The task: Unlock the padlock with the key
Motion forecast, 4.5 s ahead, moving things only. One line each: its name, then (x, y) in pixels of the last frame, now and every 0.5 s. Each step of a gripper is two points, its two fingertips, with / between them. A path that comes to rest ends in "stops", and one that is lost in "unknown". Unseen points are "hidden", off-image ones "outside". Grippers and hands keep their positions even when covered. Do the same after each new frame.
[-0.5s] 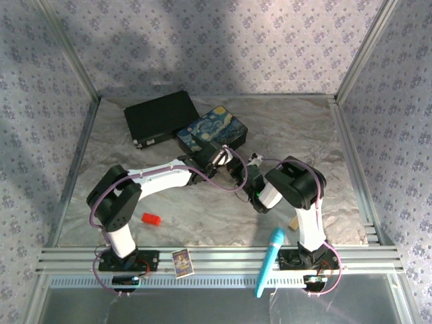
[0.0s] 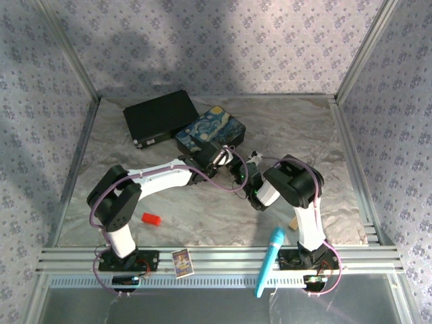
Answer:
Starry Night painted box: (211, 134) (209, 136) (208, 138) (202, 142) (197, 151) stops
small brass padlock: hidden hidden (241, 167) (249, 173) (257, 176) stops
small silver key: hidden hidden (238, 171) (246, 178) (256, 181) stops
robot's left gripper: (205, 160)/(209, 167) (204, 161)/(208, 168) (200, 162)/(205, 171) (185, 163)/(200, 176) (167, 166)/(187, 175) (162, 164)/(187, 171) (114, 165)/(140, 158) (108, 168)/(131, 160) (121, 158)/(144, 155) (123, 157)/(145, 154)
robot's right gripper: (230, 154)/(230, 155) (240, 150)/(240, 151) (244, 162)/(244, 162) (249, 167)/(250, 167) (254, 172)/(256, 172) (255, 175)/(266, 176) (266, 148)/(290, 146) (293, 159)/(316, 162) (289, 156)/(311, 158) (288, 156)/(311, 157)

